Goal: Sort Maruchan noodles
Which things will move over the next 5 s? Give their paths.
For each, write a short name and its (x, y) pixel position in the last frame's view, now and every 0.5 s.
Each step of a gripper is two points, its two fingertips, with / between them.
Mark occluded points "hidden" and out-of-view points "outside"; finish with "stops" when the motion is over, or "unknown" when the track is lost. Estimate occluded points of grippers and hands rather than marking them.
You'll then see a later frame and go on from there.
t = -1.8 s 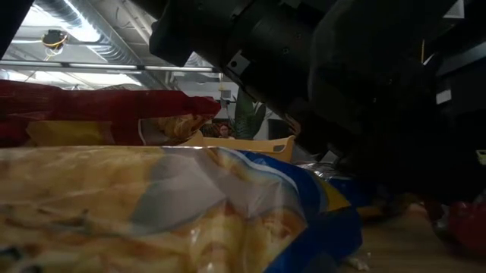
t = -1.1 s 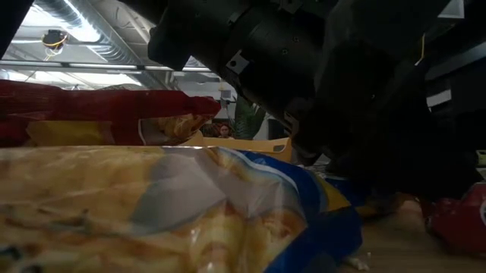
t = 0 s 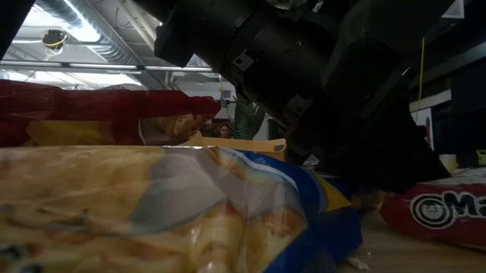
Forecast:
red Maruchan noodle packet: (454, 209) (448, 199) (472, 174) (469, 191) (467, 190) (463, 189) (453, 175) (442, 159) (395, 44) (348, 49) (318, 100)
left gripper: (450, 177)/(443, 175) (436, 171)/(429, 171) (457, 211)/(453, 202) (448, 207)/(450, 196) (440, 206)/(445, 193) (437, 203)/(443, 188) (408, 195)/(410, 183) (372, 187)/(369, 179) outside outside outside
right gripper: outside outside outside outside outside outside outside (434, 124)/(475, 148) (381, 30)/(410, 46) (339, 46)/(360, 44) (312, 99)/(331, 100)

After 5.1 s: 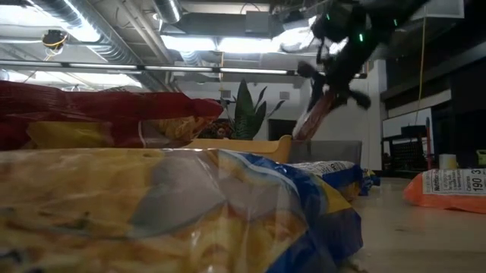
red Maruchan noodle packet: (314, 111) (314, 129) (315, 141) (318, 146) (321, 152) (322, 154) (322, 154) (322, 154) (322, 154) hidden (322, 154)
orange Maruchan noodle packet: (465, 191) (465, 191) (465, 191) (465, 191) (465, 191) (465, 191) (456, 191) (441, 192) (433, 193) (432, 193) (428, 193)
blue and yellow snack bag: (323, 180) (323, 180) (323, 180) (323, 180) (323, 180) (323, 180) (323, 180) (323, 180) (323, 180) (320, 180) (314, 180)
left gripper: outside outside outside outside outside outside (217, 78)/(225, 78) (325, 91)/(327, 88) (436, 143)/(434, 133) (421, 190)/(422, 180) (426, 145)/(425, 136)
right gripper: (308, 111)/(327, 111) (309, 124)/(329, 127) (307, 131)/(333, 137) (317, 125)/(337, 130) (348, 123)/(366, 126) (418, 134)/(437, 137) (449, 160)/(477, 163) (454, 172)/(481, 176) (461, 169)/(482, 175) (457, 168)/(480, 174) (456, 168)/(478, 174)

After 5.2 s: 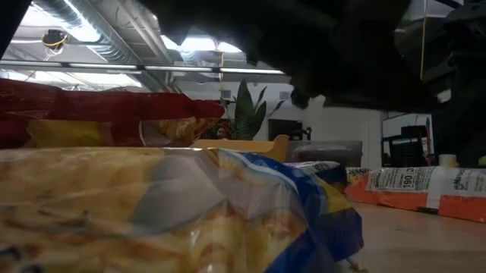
orange Maruchan noodle packet: (425, 193) (426, 191) (426, 190) (425, 193) (425, 193) (426, 192) (431, 186) (434, 182) (433, 185) (437, 176) (433, 187)
blue and yellow snack bag: (311, 180) (311, 180) (310, 180) (308, 180) (306, 180) (305, 180) (305, 180) (300, 180) (295, 180) stops
left gripper: (436, 111)/(434, 102) (416, 150)/(414, 143) (412, 184)/(412, 176) (408, 184)/(408, 177) (418, 171)/(417, 164) (417, 172)/(417, 165) (415, 180)/(418, 172) (411, 190)/(415, 181) (410, 194)/(414, 185) (410, 196)/(415, 187) (409, 199)/(413, 190)
right gripper: (456, 168)/(478, 174) (457, 166)/(479, 174) (457, 165)/(479, 175) (459, 168)/(480, 176) (459, 168)/(480, 176) (459, 166)/(480, 176) (459, 156)/(481, 175) (456, 147)/(482, 174) (460, 152)/(483, 177) (463, 130)/(484, 165) (463, 153)/(484, 180)

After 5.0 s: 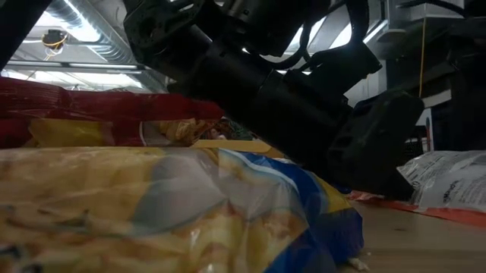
orange Maruchan noodle packet: (433, 187) (433, 187) (433, 187) (433, 184) (433, 174) (419, 146) (354, 96) (268, 100) (236, 118) (238, 130) (234, 140)
left gripper: (409, 199)/(413, 190) (407, 200)/(411, 191) (406, 201)/(409, 192) (397, 198)/(400, 189) (379, 191)/(380, 183) (357, 109)/(355, 102) outside outside outside outside outside
right gripper: (463, 153)/(484, 180) (463, 155)/(484, 180) (456, 157)/(482, 182) (448, 151)/(478, 179) (441, 133)/(474, 167) (418, 104)/(454, 137) (338, 69)/(373, 94) (265, 80)/(290, 97) (235, 102)/(260, 118) (234, 111)/(264, 132) (252, 110)/(270, 120)

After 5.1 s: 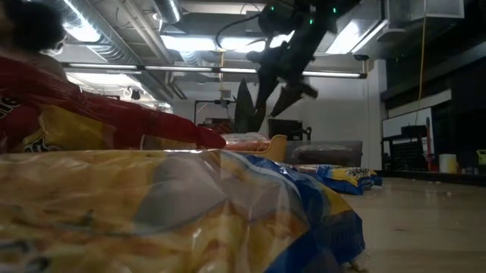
red Maruchan noodle packet: (95, 124) (95, 124) (95, 124) (95, 124) (96, 127) (94, 129) (92, 131) (96, 124) (127, 79) (172, 45) (270, 53)
blue and yellow snack bag: (166, 218) (166, 218) (166, 218) (168, 217) (190, 214) (199, 216) (209, 218) (216, 220) stops
left gripper: outside outside (79, 71)/(68, 65) (96, 95)/(82, 90) (85, 100)/(72, 94) (90, 104)/(77, 98) (96, 108)/(81, 102) (100, 111)/(85, 105) outside outside (87, 19)/(79, 17)
right gripper: (256, 109)/(272, 117) (341, 129)/(355, 129) (267, 58)/(273, 65) (192, 61)/(201, 72) (165, 65)/(193, 85) (152, 82)/(189, 107) (138, 100)/(185, 131) (128, 106)/(179, 141) (128, 67)/(165, 94) (150, 37)/(172, 56) (253, 42)/(264, 53)

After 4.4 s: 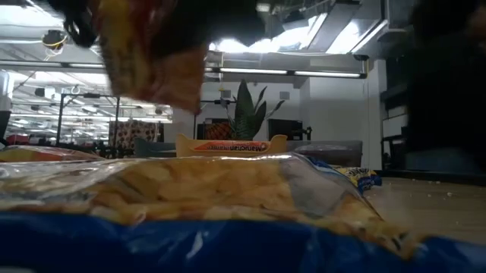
red Maruchan noodle packet: (152, 44) (250, 52) (301, 75) (286, 116) (289, 125) (292, 134) (288, 138) stops
right gripper: (129, 36)/(153, 56) (233, 41)/(246, 54) (290, 63)/(300, 69) (281, 102)/(297, 104) (283, 112)/(299, 115) (285, 121)/(301, 126) (278, 123)/(298, 128) (281, 111)/(296, 117) (288, 106)/(295, 108) (289, 113)/(293, 115) (287, 116)/(291, 117)

